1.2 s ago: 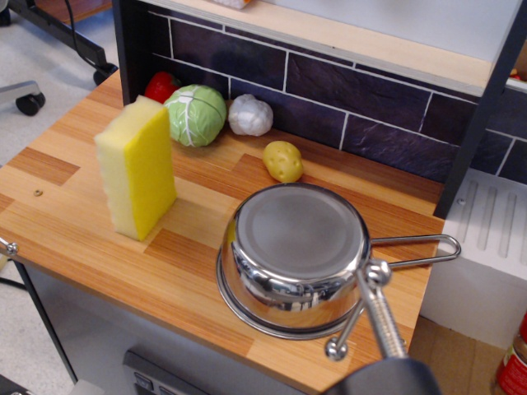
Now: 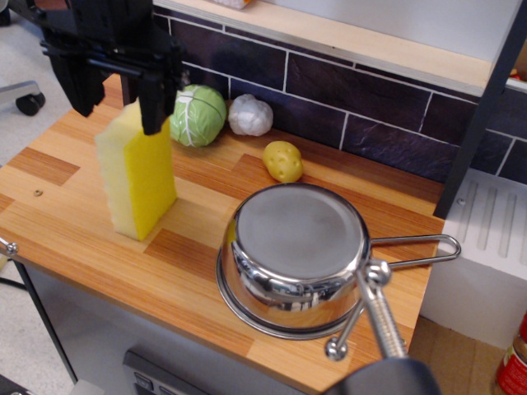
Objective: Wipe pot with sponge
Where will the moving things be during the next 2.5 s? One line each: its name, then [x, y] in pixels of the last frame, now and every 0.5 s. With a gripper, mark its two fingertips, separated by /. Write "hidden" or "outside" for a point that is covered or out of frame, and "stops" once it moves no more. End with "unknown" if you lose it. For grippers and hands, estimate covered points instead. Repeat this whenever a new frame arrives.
yellow sponge: [137, 169] [137, 169] [151, 169] [185, 171] [219, 173] [246, 174]
black robot gripper: [86, 113]/[152, 132] [95, 121]/[160, 149] [118, 129]/[178, 159] [161, 136]/[211, 159] [204, 143]/[244, 159] [239, 148]/[270, 160]

